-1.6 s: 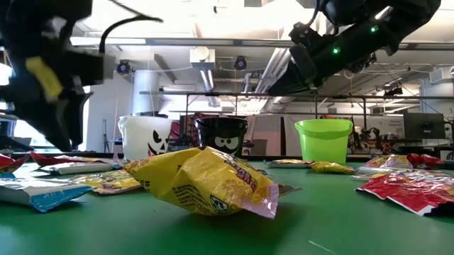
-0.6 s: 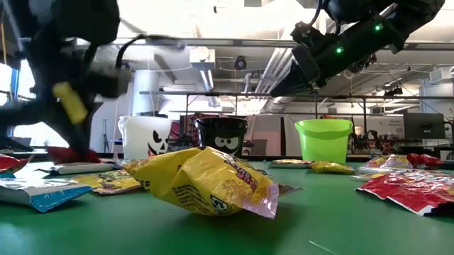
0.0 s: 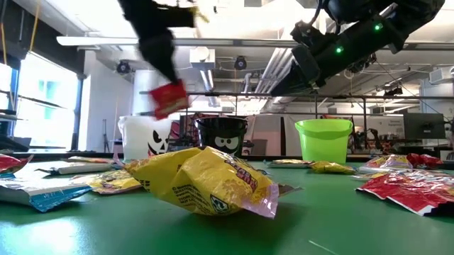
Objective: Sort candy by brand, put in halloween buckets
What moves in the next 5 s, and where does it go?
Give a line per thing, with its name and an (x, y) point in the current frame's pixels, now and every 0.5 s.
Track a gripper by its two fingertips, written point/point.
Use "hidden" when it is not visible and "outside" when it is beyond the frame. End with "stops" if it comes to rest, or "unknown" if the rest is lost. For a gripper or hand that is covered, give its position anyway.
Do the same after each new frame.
red candy packet: (169, 99) (193, 107) (218, 116) hidden hidden hidden hidden hidden hidden hidden hidden
red candy packet: hidden hidden hidden hidden hidden hidden hidden hidden hidden (174, 141) (203, 104)
robot's left gripper: (182, 84)/(182, 84) (220, 81)/(220, 81) (227, 109)/(227, 109) (228, 116)/(229, 117) (235, 87)/(238, 88) (205, 80)/(208, 79) (155, 127)/(155, 128) (145, 155)/(146, 161) (148, 165)/(148, 168) (161, 137)/(161, 137) (199, 96)/(199, 96)

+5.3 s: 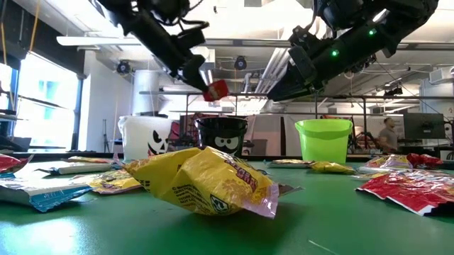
red candy packet: (216, 91) (228, 112) hidden hidden hidden hidden hidden hidden hidden hidden hidden
robot's left gripper: (207, 92)/(207, 92) (219, 108)/(219, 108) (215, 122)/(215, 122) (218, 119)/(219, 120) (235, 111)/(237, 111) (239, 97)/(241, 97) (223, 76)/(225, 74) (210, 78)/(211, 76) (213, 68)/(213, 64) (200, 79)/(200, 74) (200, 81)/(199, 77)
robot's right gripper: (268, 97)/(273, 100) (269, 99)/(273, 101) (270, 100)/(274, 102) (270, 100)/(274, 102) (274, 104)/(278, 105) (275, 106)/(275, 106) (293, 114)/(293, 114) (342, 107)/(342, 107) (403, 129)/(400, 127) (416, 148)/(408, 145) (420, 157)/(410, 153)

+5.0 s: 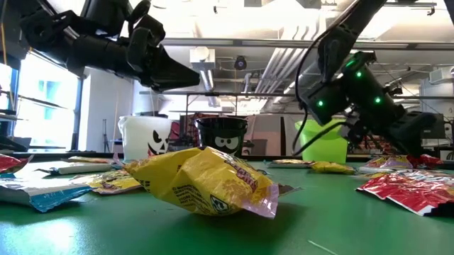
red candy packet: (423, 161) (403, 148) (371, 130) (254, 90) (236, 108) (225, 118) hidden hidden hidden hidden hidden
robot's left gripper: (200, 81)/(199, 77) (199, 81)/(199, 77) (199, 84)/(199, 80) (199, 84)/(199, 81) (199, 84)/(199, 81) (199, 84)/(199, 81) (198, 86)/(199, 83) (193, 84)/(193, 81) (165, 79)/(159, 73) (55, 95)/(32, 79) (16, 143)/outside
robot's right gripper: (420, 157)/(410, 153) (421, 151)/(420, 151) (372, 118)/(372, 118) (262, 86)/(262, 86) (230, 97)/(230, 97) (230, 117)/(231, 117) (228, 113)/(233, 113) (220, 96)/(220, 96) (228, 97)/(228, 97) (261, 84)/(261, 84) (263, 81)/(263, 81)

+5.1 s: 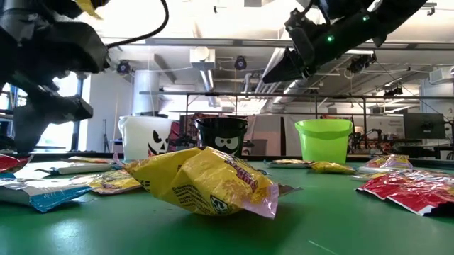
red candy packet: (7, 164) (14, 159) (47, 134) (139, 99) (208, 94) hidden hidden hidden hidden hidden hidden
robot's left gripper: (21, 150)/outside (16, 178)/outside (24, 137)/(23, 137) (183, 86)/(183, 86) (220, 85)/(220, 85) (225, 116)/(225, 116) (226, 112)/(229, 112) (232, 82)/(235, 82) (189, 97)/(188, 100) (159, 139)/(154, 143) (160, 157)/(156, 163)

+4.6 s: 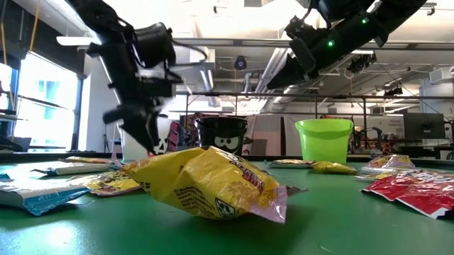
robot's left gripper: (157, 146)/(152, 151) (161, 158)/(157, 164) (164, 158)/(164, 158) (185, 121)/(185, 121) (161, 135)/(156, 139) (152, 146)/(140, 154) (162, 145)/(149, 155) (163, 156)/(156, 162) (161, 154)/(161, 154) (191, 98)/(191, 98) (215, 91)/(215, 91)

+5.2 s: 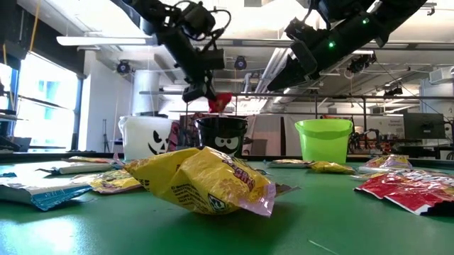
red candy packet: (219, 103) (218, 110) (219, 111) (219, 114) (216, 118) hidden hidden hidden hidden hidden hidden
robot's left gripper: (216, 100)/(216, 100) (216, 107)/(216, 107) (215, 111)/(215, 111) (217, 110)/(216, 111) (212, 111)/(211, 115) (204, 93)/(205, 96) (207, 92)/(209, 94) (211, 99)/(212, 99) (213, 98)/(214, 97) (215, 96)/(215, 95) (215, 95)/(215, 93)
robot's right gripper: (268, 89)/(269, 89) (268, 89)/(269, 89) (268, 89)/(269, 89) (268, 89)/(269, 89) (270, 92)/(271, 92) (271, 94)/(271, 94) (276, 107)/(276, 107) (306, 126)/(305, 127) (373, 117)/(358, 132) (425, 149)/(391, 159) (407, 186)/(402, 187)

